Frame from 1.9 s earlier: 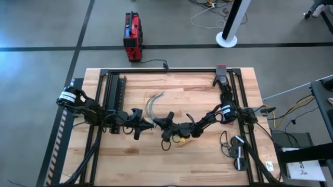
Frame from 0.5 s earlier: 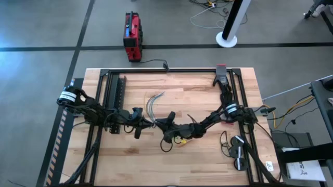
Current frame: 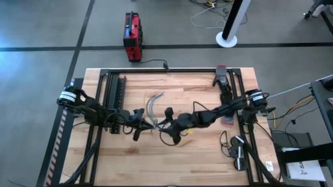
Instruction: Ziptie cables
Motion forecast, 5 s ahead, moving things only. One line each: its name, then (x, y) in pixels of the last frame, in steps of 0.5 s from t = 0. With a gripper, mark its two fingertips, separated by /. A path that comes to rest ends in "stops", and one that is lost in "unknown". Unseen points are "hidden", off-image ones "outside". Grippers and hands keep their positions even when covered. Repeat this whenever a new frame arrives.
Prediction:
black zip tie: (155, 124) (157, 126) (156, 126) (156, 126) (156, 126) (153, 123) (151, 106) (151, 106) (152, 103) (154, 101) (154, 101)
right gripper: (157, 124)/(159, 130) (158, 127)/(159, 132) (156, 126)/(157, 132) (155, 126)/(156, 131) (154, 127)/(156, 131) (152, 126)/(153, 127) (149, 105)/(149, 106) (149, 104)/(149, 105) (151, 102)/(151, 103) (153, 101)/(153, 102) (154, 101)/(154, 102)

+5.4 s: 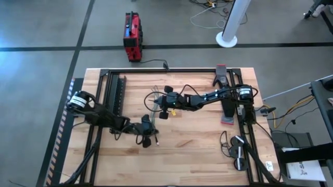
gray cable bundle: (154, 113) (156, 116) (158, 116) (159, 116) (158, 118) stops
black zip tie: (154, 101) (154, 101) (156, 97) (158, 95) (158, 97) stops
left gripper: (159, 131)/(159, 132) (158, 141)/(158, 143) (158, 141)/(157, 143) (158, 136)/(157, 138) (157, 128)/(156, 130) (156, 119)/(155, 122) (155, 105)/(155, 110) (154, 100)/(155, 106) (153, 97)/(154, 106) (153, 97)/(154, 105) (157, 95)/(158, 104)

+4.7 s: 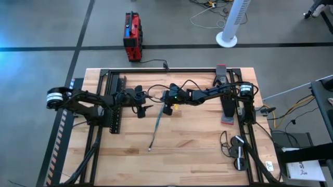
left gripper: (152, 97)/(153, 105) (160, 94)/(160, 102) (160, 96)/(161, 101) (161, 98)/(161, 99) (156, 96)/(156, 97) (149, 93)/(149, 94) (159, 95)/(158, 100) (162, 97)/(161, 100) (160, 98)/(160, 99) (152, 96)/(152, 98) (148, 94)/(148, 98)

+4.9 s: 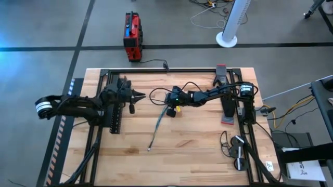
left gripper: (146, 94)/(146, 97) (157, 95)/(157, 101) (163, 96)/(163, 104) (162, 99)/(162, 105) (162, 101)/(162, 104) (160, 102)/(160, 103) (150, 103)/(150, 104) (142, 101)/(142, 102) (142, 97)/(142, 98) (146, 95)/(147, 99) (152, 96)/(153, 101)

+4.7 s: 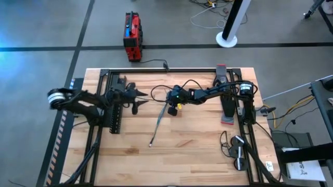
black zip tie: (153, 100) (154, 101) (156, 102) (157, 103) (158, 103) stops
left gripper: (148, 95)/(149, 101) (155, 97)/(155, 102) (161, 100)/(161, 103) (165, 102)/(165, 103) (162, 102)/(162, 103) (166, 101)/(165, 105) stops

